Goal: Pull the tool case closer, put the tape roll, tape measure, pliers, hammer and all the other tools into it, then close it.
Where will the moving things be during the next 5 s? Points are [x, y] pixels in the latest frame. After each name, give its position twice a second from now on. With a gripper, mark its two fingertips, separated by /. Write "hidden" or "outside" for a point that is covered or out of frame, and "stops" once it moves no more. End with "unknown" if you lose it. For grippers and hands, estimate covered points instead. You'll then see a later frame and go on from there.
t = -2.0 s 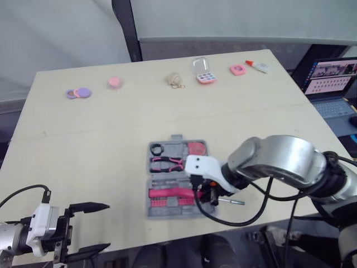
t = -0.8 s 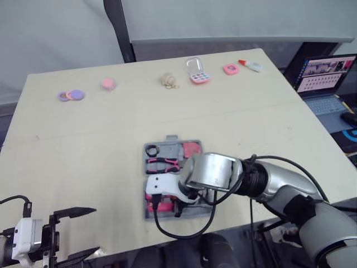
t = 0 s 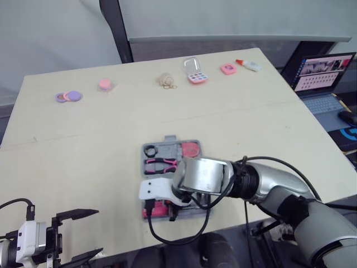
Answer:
black tape roll: [150, 151] [150, 151] [150, 151] [153, 146] stops
left gripper: [99, 211]/[103, 248] [102, 212]/[107, 248] [105, 213]/[110, 250] [107, 210]/[112, 247] [107, 208]/[111, 243] [106, 206]/[111, 241] [104, 207]/[108, 243] [102, 208]/[106, 245] stops
right gripper: [171, 216]/[172, 207] [171, 217]/[172, 208] [170, 217]/[171, 207] [161, 218]/[164, 195] [158, 199]/[160, 195] [156, 202]/[157, 199] [158, 205]/[159, 202] stops

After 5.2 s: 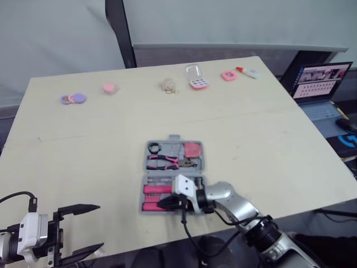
pink-handled screwdriver: [172, 207] [173, 207] [174, 207] [176, 207] [177, 206] [177, 206] [177, 205] [180, 204] [183, 204] [185, 211] [188, 224]
grey tool case: [175, 178] [176, 177] [177, 177] [179, 177] [181, 177] [181, 176] [181, 176] [183, 175] [185, 175] [186, 180] [187, 191]
black tape roll: [154, 148] [155, 147] [157, 147] [159, 146] [161, 146] [161, 146] [162, 145] [163, 145] [164, 145] [163, 151] [160, 161]
pink tape measure: [192, 150] [194, 149] [196, 149] [198, 149] [199, 149] [200, 149] [200, 149] [201, 148] [202, 147] [202, 151] [200, 158]
pink and black pliers: [171, 163] [173, 163] [174, 163] [176, 162] [178, 161] [178, 161] [178, 161] [180, 160] [181, 160] [181, 165] [180, 175]
pink-handled hammer: [175, 189] [176, 189] [177, 189] [178, 189] [180, 188] [180, 188] [181, 188] [182, 187] [184, 186] [186, 193] [186, 204]
clear tester screwdriver: [168, 180] [169, 180] [171, 180] [172, 179] [174, 178] [174, 178] [175, 178] [177, 177] [178, 177] [179, 183] [179, 194]
left gripper: [100, 207]/[104, 243] [103, 199]/[109, 232] [106, 191]/[114, 220] [109, 187]/[115, 207] [114, 187]/[115, 194] [130, 178]/[130, 181] [146, 173]/[145, 175] [153, 171]/[152, 173] [157, 169]/[156, 171] [158, 175]/[157, 178] [157, 187]/[156, 190]
right gripper: [157, 205]/[157, 203] [172, 197]/[172, 194] [187, 188]/[187, 185] [209, 189]/[209, 186] [237, 197]/[237, 195] [242, 186]/[242, 183] [228, 177]/[229, 175] [219, 176]/[219, 173] [214, 172]/[214, 170] [212, 176]/[212, 174] [212, 183]/[212, 181]

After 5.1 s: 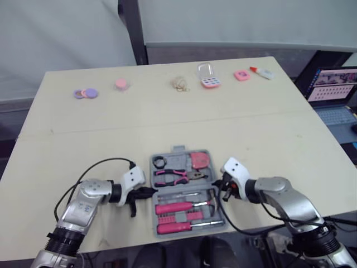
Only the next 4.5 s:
pink-handled screwdriver: [188, 226] [186, 229] [186, 229] [186, 230] [186, 230] [186, 230] [184, 230] [182, 231] [178, 229] [173, 228]
grey tool case: [187, 193] [185, 195] [185, 195] [185, 195] [185, 195] [185, 195] [183, 196] [180, 196] [178, 201] [176, 209]
black tape roll: [160, 162] [157, 164] [157, 165] [157, 165] [157, 165] [157, 165] [155, 165] [151, 164] hidden hidden
pink and black pliers: [180, 177] [178, 179] [178, 179] [178, 179] [178, 179] [178, 179] [176, 180] [172, 180] hidden hidden
pink-handled hammer: [186, 206] [185, 208] [185, 209] [185, 209] [185, 209] [185, 209] [183, 209] [181, 209] [178, 211] [175, 214]
clear tester screwdriver: [179, 196] [177, 198] [177, 199] [177, 199] [177, 199] [177, 199] [175, 199] [172, 200] hidden hidden
left gripper: [157, 190]/[156, 192] [156, 192]/[155, 194] [155, 193]/[154, 195] [128, 191]/[128, 193] [161, 219]/[160, 222] [170, 220]/[169, 222] [168, 220]/[167, 222] [165, 219]/[163, 221] [151, 219]/[149, 221] [133, 221]/[132, 223]
right gripper: [212, 185]/[213, 183] [210, 187]/[211, 185] [210, 187]/[210, 185] [228, 182]/[228, 180] [221, 164]/[221, 162] [211, 159]/[211, 157] [200, 156]/[200, 154] [191, 155]/[192, 152] [193, 176]/[194, 168] [198, 204]/[201, 189]

